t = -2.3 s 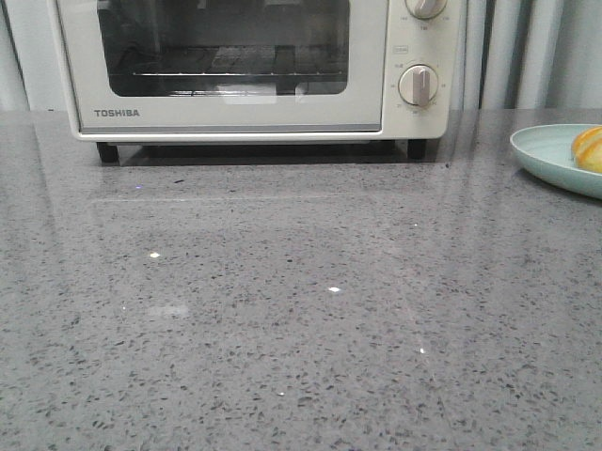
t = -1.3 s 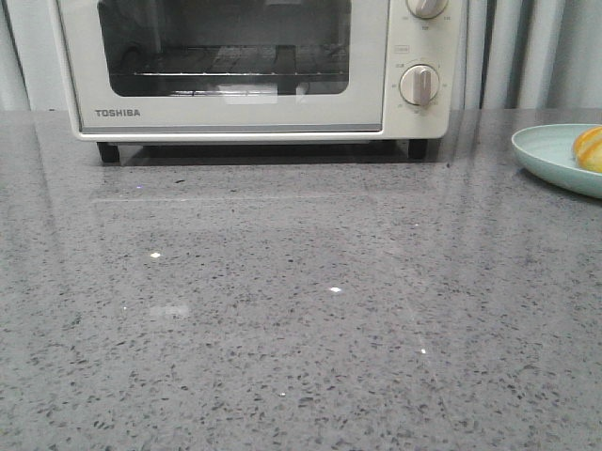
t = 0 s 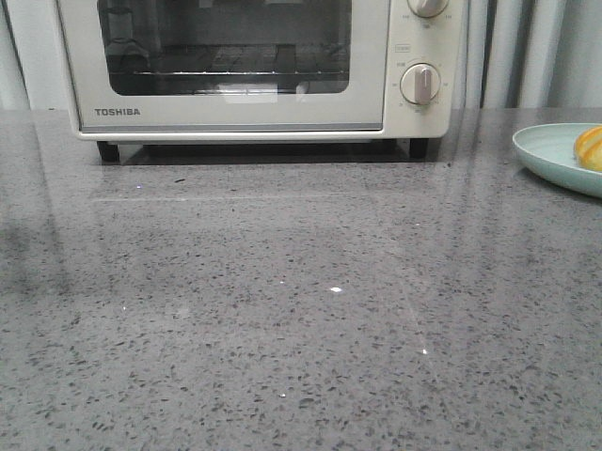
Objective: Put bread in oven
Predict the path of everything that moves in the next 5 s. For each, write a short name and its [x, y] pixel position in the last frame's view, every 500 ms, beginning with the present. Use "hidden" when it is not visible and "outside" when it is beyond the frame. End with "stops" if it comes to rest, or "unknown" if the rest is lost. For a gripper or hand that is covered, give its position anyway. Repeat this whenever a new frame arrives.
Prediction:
oven door with glass window: [226, 64] [226, 64] [226, 64] [226, 64] [225, 64] [222, 63] [220, 94] [219, 141] [218, 169] stops

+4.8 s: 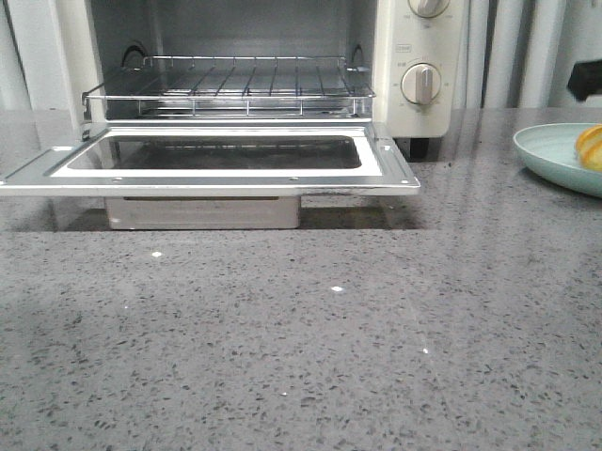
golden croissant bread: [590, 149] [587, 100] [583, 30] hidden hidden hidden [241, 62] stops

